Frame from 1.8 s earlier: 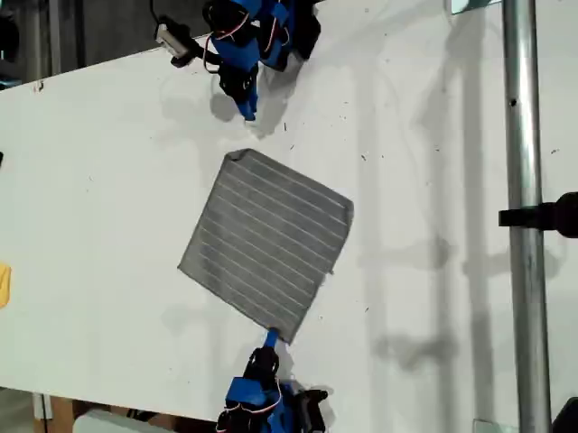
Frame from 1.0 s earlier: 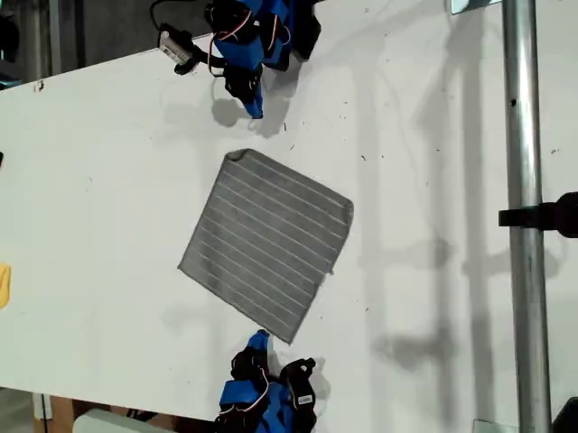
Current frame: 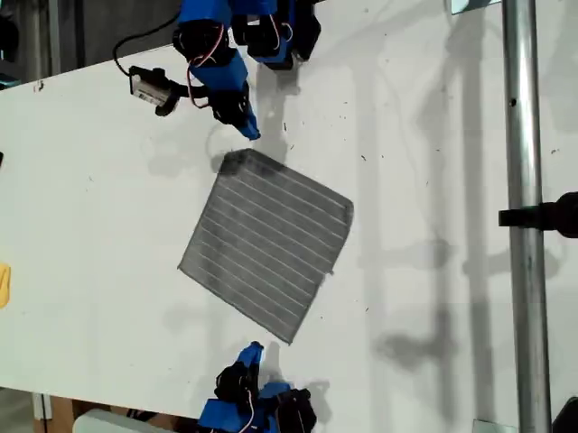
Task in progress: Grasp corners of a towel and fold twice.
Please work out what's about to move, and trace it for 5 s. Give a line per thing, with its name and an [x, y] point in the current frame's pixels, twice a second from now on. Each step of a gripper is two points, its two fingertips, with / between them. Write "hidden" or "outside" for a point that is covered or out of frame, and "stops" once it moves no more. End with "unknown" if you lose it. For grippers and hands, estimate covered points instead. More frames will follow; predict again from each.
robot's left gripper: [255, 340]/[255, 340] [243, 340]/[243, 340] [246, 332]/[246, 332] [247, 331]/[247, 331] [248, 331]/[248, 331] [252, 332]/[252, 332] [256, 332]/[256, 332] [259, 334]/[259, 338] [271, 337]/[267, 357] [285, 327]/[281, 349] [288, 325]/[285, 345]
robot's right gripper: [251, 133]/[251, 133] [271, 170]/[271, 170] [282, 179]/[288, 199] [308, 182]/[318, 205] [319, 188]/[330, 209] [327, 197]/[338, 217] [328, 193]/[329, 194] stops

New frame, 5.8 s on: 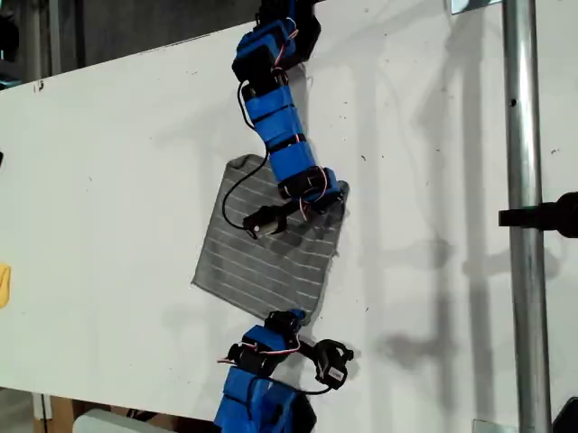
gray striped towel: [272, 237] [279, 234] [287, 230] [274, 226] [247, 220] [248, 216] [250, 216] stops
robot's left gripper: [303, 312]/[303, 313] [337, 309]/[337, 311] [330, 307]/[330, 308] [266, 292]/[265, 293] [204, 277]/[204, 279] [226, 277]/[225, 278] [241, 276]/[241, 278] [233, 295]/[227, 315] [241, 329]/[240, 352] [272, 325]/[273, 326] [279, 325]/[279, 326]
robot's right gripper: [330, 184]/[331, 185] [356, 162]/[356, 163] [343, 156]/[343, 156] [288, 148]/[289, 148] [232, 140]/[232, 140] [252, 140]/[252, 140] [269, 149]/[269, 150] [258, 121]/[263, 140] [268, 78]/[266, 107] [280, 72]/[273, 113] [272, 109]/[265, 145]

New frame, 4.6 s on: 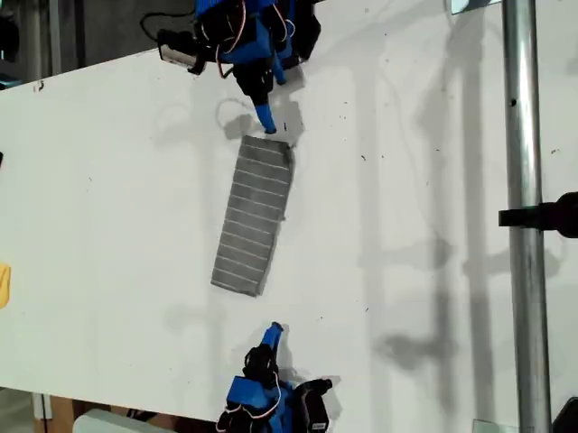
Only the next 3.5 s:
gray striped towel: [254, 216] [254, 216] [250, 226] [249, 214] [253, 184] [252, 184] [251, 191] [250, 191]
robot's right gripper: [279, 78]/[272, 118] [273, 115]/[266, 151] [263, 149]/[260, 178] [249, 155]/[249, 156] [247, 129]/[247, 130] [242, 185]/[241, 187] [180, 185]/[172, 219] [237, 142]/[236, 146]

